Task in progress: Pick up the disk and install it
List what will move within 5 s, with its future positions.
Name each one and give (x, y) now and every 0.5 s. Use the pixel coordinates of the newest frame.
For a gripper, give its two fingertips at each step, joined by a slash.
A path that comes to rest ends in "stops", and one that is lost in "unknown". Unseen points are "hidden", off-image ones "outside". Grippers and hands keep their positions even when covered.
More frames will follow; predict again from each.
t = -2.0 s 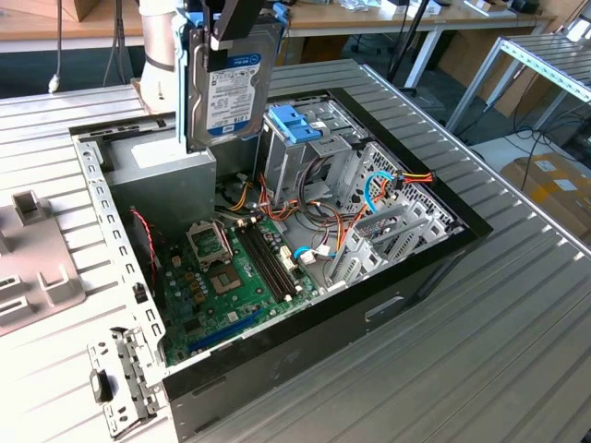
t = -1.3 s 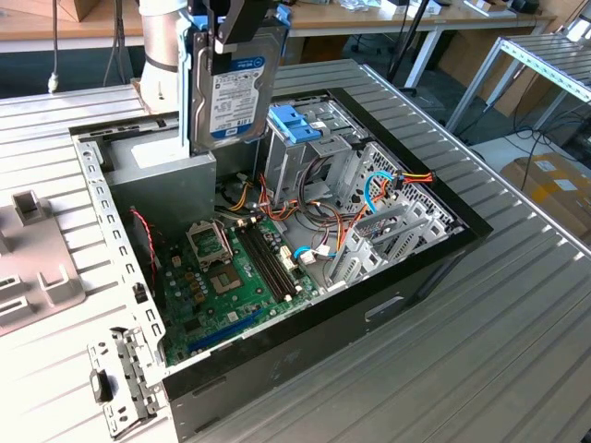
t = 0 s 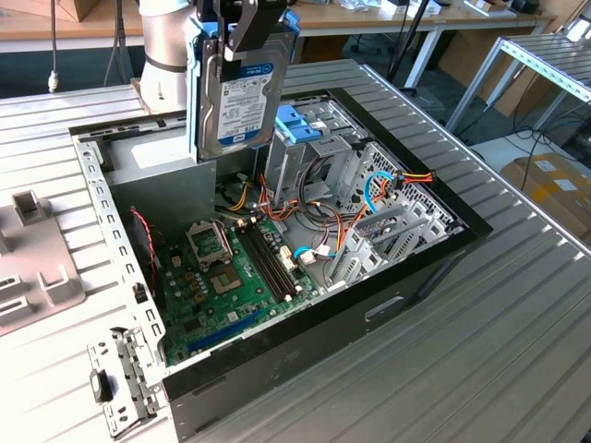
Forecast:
hard disk in blue caddy: (239, 86) (241, 88) (243, 89) (245, 91) (247, 93) (250, 98) (253, 102) (255, 106) (257, 108) (259, 111) (260, 113)
gripper: (218, 63)/(232, 79) (221, 65)/(235, 81) (223, 67)/(237, 83) (225, 69)/(239, 85) (227, 71)/(241, 87) (230, 75)/(244, 91) (233, 79)/(248, 96) (236, 82)/(251, 99) (238, 85)/(253, 102) (240, 88)/(255, 105) (243, 90)/(258, 108)

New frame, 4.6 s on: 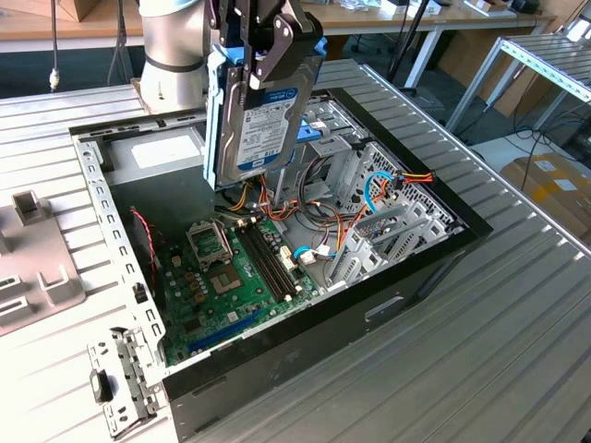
hard disk in blue caddy: (260, 112) (261, 113) (262, 115) (262, 115) (264, 117) (265, 119) (267, 121) (269, 123) (271, 125) (273, 128) (276, 131)
gripper: (241, 88)/(256, 106) (243, 91)/(258, 108) (244, 92)/(259, 109) (244, 92)/(260, 110) (245, 94)/(261, 111) (247, 95)/(262, 113) (248, 97)/(264, 115) (249, 98)/(265, 116) (252, 102)/(268, 120) (255, 105)/(271, 123) (256, 107)/(273, 125)

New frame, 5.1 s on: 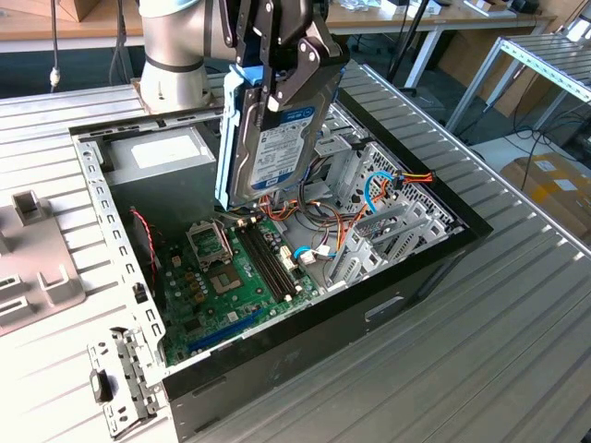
hard disk in blue caddy: (276, 131) (278, 133) (280, 135) (282, 137) (284, 138) (286, 140) (290, 146) (296, 154) (303, 162) (309, 170) (312, 174)
gripper: (257, 107)/(273, 126) (258, 109)/(275, 128) (260, 111)/(276, 130) (261, 112)/(278, 131) (263, 115)/(280, 134) (265, 117)/(282, 136) (266, 119)/(284, 138) (269, 121)/(286, 141) (271, 124)/(288, 144) (281, 136)/(299, 156) (290, 147)/(309, 169)

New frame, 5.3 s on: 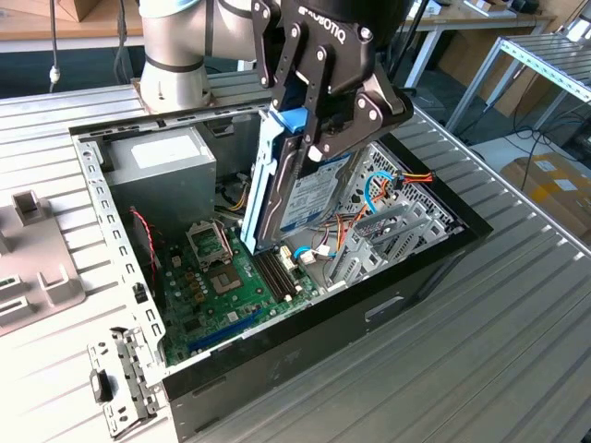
hard disk in blue caddy: (314, 176) (317, 180) (320, 183) (321, 184) (322, 185) (323, 186) (325, 186) (329, 185) (332, 184) (336, 183) (339, 182)
gripper: (292, 149)/(311, 171) (294, 152)/(313, 174) (297, 155)/(317, 178) (299, 158)/(319, 181) (299, 158)/(319, 181) (300, 158)/(320, 181) (302, 159)/(320, 182) (307, 157)/(325, 180) (311, 156)/(329, 179) (315, 156)/(333, 178) (319, 155)/(337, 177)

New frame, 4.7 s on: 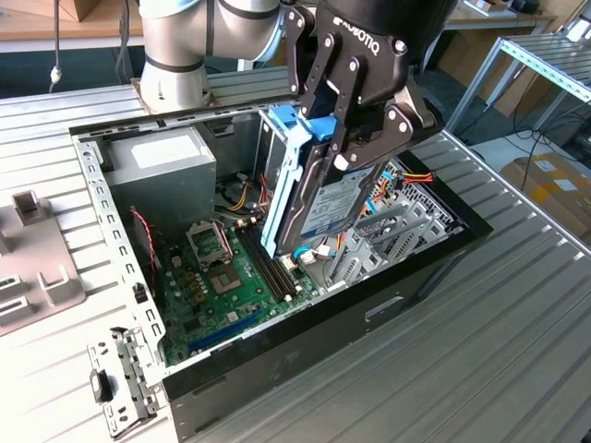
hard disk in blue caddy: (337, 183) (341, 182) (344, 181) (349, 180) (354, 179) (356, 178) (361, 177) (366, 177) (371, 175) stops
gripper: (316, 155)/(334, 178) (320, 155)/(338, 177) (324, 154)/(342, 176) (329, 153)/(347, 175) (333, 152)/(351, 174) (337, 151)/(356, 173) (342, 151)/(360, 172) (346, 150)/(364, 171) (352, 149)/(370, 170) (356, 149)/(374, 170) (358, 149)/(376, 170)

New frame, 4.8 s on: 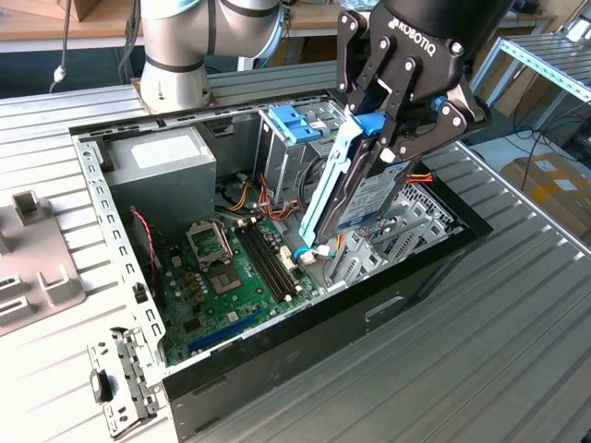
hard disk in blue caddy: (375, 175) (376, 176) (378, 176) (379, 176) (381, 176) (384, 176) (386, 175) (389, 175) (392, 174) (396, 174) (400, 173)
gripper: (357, 149)/(375, 170) (359, 149)/(377, 170) (360, 149)/(378, 170) (361, 149)/(379, 170) (363, 149)/(381, 169) (365, 149)/(383, 169) (368, 149)/(386, 169) (371, 149)/(389, 169) (376, 148)/(394, 168) (380, 147)/(398, 167) (384, 147)/(402, 166)

